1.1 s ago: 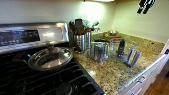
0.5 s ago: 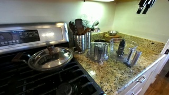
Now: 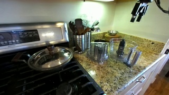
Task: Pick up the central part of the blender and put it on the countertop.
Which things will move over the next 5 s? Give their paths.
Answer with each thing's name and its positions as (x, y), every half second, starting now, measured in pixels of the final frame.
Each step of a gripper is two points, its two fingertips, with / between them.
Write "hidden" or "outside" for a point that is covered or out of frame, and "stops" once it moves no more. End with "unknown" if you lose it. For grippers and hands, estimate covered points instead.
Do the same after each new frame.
black blender blade shaft: (121, 48) (121, 48) (121, 48) (121, 48) (121, 48) (121, 48) (121, 48) (121, 46) (123, 41) (128, 32) (134, 29)
gripper: (138, 21)/(132, 22) (133, 31)/(128, 32) (132, 32)/(127, 33) (128, 36)/(122, 38) (127, 39)/(120, 41) (126, 42)/(120, 43) (124, 43)/(121, 44) (124, 42)/(121, 43) (126, 37)/(123, 37) (131, 27)/(128, 27) (138, 22)/(134, 22)

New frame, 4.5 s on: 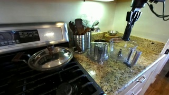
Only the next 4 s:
black blender blade shaft: (128, 32) (133, 29) (136, 31) (133, 39) (131, 44) (130, 45) (130, 46) stops
gripper: (131, 27)/(128, 28) (138, 22)/(134, 22) (141, 26)/(137, 26) (136, 35)/(132, 35) (134, 41)/(131, 41) (135, 42)/(130, 42) (138, 36)/(129, 36) (142, 27)/(134, 27) (143, 26)/(137, 26)

